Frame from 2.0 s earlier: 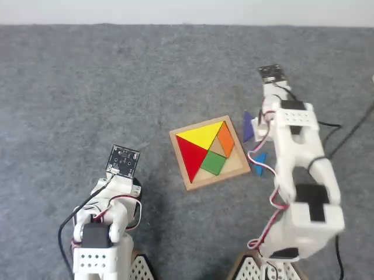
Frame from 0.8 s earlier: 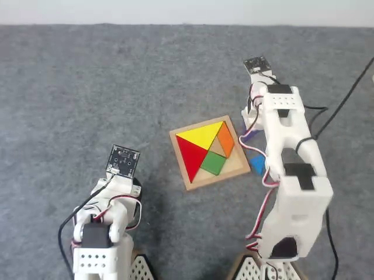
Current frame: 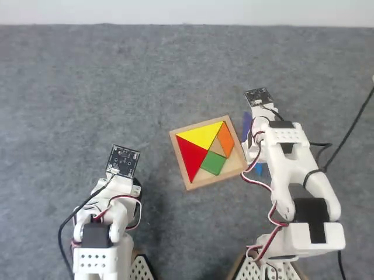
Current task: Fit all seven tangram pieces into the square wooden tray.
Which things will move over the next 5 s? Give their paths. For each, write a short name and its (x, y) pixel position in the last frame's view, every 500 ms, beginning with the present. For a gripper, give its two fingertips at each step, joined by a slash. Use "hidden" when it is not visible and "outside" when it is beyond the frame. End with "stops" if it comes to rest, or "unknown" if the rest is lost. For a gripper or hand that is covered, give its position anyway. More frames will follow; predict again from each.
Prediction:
small blue triangle: (259, 163) (259, 163) (253, 158) (250, 157) (250, 157) (250, 157) (250, 157) (252, 158) (255, 159) (258, 160) (257, 162)
right gripper: (252, 155)/(265, 152) (247, 160)/(262, 156) (252, 156)/(264, 154) (252, 150)/(263, 149) (243, 148)/(256, 147) (242, 147)/(255, 147) (241, 146)/(255, 146) (245, 147)/(258, 148) (249, 148)/(262, 149) (254, 149)/(266, 151) (256, 149)/(268, 151)

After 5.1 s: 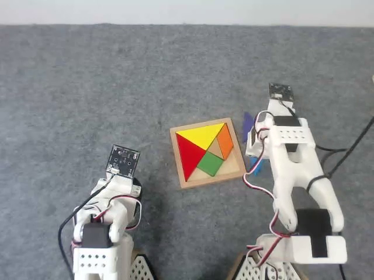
small blue triangle: (257, 163) (257, 163) (257, 163) (257, 163) (257, 163) (236, 174) (213, 186) (199, 194) stops
left gripper: (135, 181)/(126, 180) (135, 181)/(126, 180) (135, 181)/(126, 180) (135, 181)/(126, 180) (135, 181)/(126, 180) (135, 181)/(126, 180) (135, 181)/(126, 180) (135, 181)/(126, 180) (135, 181)/(126, 180) (135, 181)/(126, 180) (159, 188)/(150, 183)
right gripper: (256, 149)/(269, 151) (252, 155)/(265, 157) (247, 151)/(261, 154) (248, 153)/(262, 156) (251, 153)/(262, 155) (229, 162)/(241, 166) (205, 174)/(217, 178) (207, 172)/(220, 175) (250, 157)/(262, 159) (286, 180)/(297, 182) (290, 193)/(301, 195)

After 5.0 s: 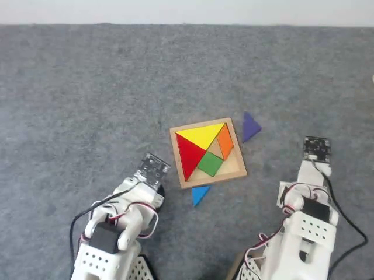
large red triangle: (190, 155) (190, 155) (190, 155) (190, 155) (190, 155) (190, 155) (190, 155) (190, 153) (190, 150) (189, 146) (189, 146)
left gripper: (159, 188)/(150, 183) (150, 196)/(143, 188) (182, 197)/(176, 188) (201, 198)/(195, 187) (200, 199)/(193, 186) (199, 200)/(192, 186) (200, 206)/(194, 189) (202, 208)/(196, 189) (202, 206)/(197, 188) (203, 205)/(198, 187) (202, 201)/(197, 187)
right gripper: (290, 193)/(301, 195) (304, 200)/(314, 204) (318, 203)/(327, 208) (326, 205)/(334, 211) stops

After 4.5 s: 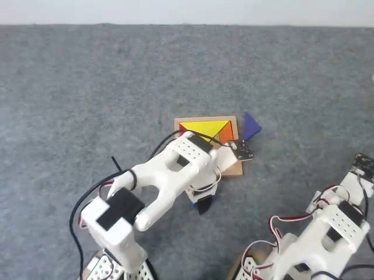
small blue triangle: (202, 197) (199, 197) (195, 196) (194, 195) (193, 194) (194, 189) (195, 186) hidden hidden hidden (207, 194)
left gripper: (203, 205)/(198, 187) (202, 201)/(197, 187) (201, 197)/(197, 186) (200, 198)/(196, 185) (199, 200)/(194, 183) (196, 193)/(193, 181) (195, 189)/(193, 180) (200, 193)/(198, 182) (207, 198)/(204, 184) (213, 203)/(210, 187) (213, 201)/(210, 185)
right gripper: (326, 205)/(334, 211) (326, 205)/(334, 211) (326, 205)/(334, 211) (326, 205)/(334, 211) (326, 205)/(334, 211) (326, 205)/(334, 211) (326, 205)/(334, 211) (326, 205)/(334, 211) (326, 205)/(334, 211) (326, 205)/(334, 211) (332, 211)/(340, 217)

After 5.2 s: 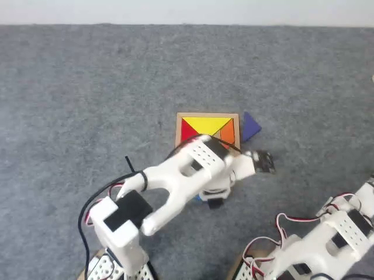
small blue triangle: (206, 194) (206, 192) (204, 192) (201, 189) (198, 180) (196, 171) (194, 163) (193, 160) stops
left gripper: (213, 201)/(209, 185) (210, 196)/(207, 184) (208, 195)/(206, 185) (206, 191)/(204, 182) (203, 183)/(200, 173) (199, 174)/(197, 164) (196, 166)/(194, 155) (194, 158)/(191, 147) (192, 151)/(189, 140) (164, 152)/(157, 146) (142, 157)/(133, 154)
right gripper: (337, 214)/(344, 221) (337, 214)/(344, 221) (336, 213)/(343, 220) (335, 212)/(342, 219) (335, 212)/(342, 219) (335, 212)/(342, 219) (335, 212)/(342, 219) (335, 212)/(342, 219) (335, 212)/(342, 219) (330, 208)/(338, 215) (314, 189)/(323, 193)

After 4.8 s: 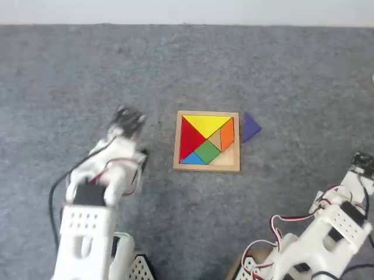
purple triangle: (250, 127) (250, 127) (250, 127) (250, 127) (250, 127) (251, 128) (253, 129) (263, 127) (242, 141) (225, 147) (216, 150)
left gripper: (143, 154)/(134, 151) (141, 160)/(131, 158) (138, 167)/(129, 165) (139, 179)/(129, 176) (139, 183)/(129, 180) stops
right gripper: (327, 205)/(335, 211) (294, 163)/(304, 167) (261, 121)/(274, 122) (245, 116)/(260, 117) (241, 120)/(256, 120) (242, 123)/(256, 124) (246, 124)/(258, 125) (257, 121)/(269, 122) (237, 133)/(249, 135) (221, 138)/(232, 141) (210, 139)/(222, 143)

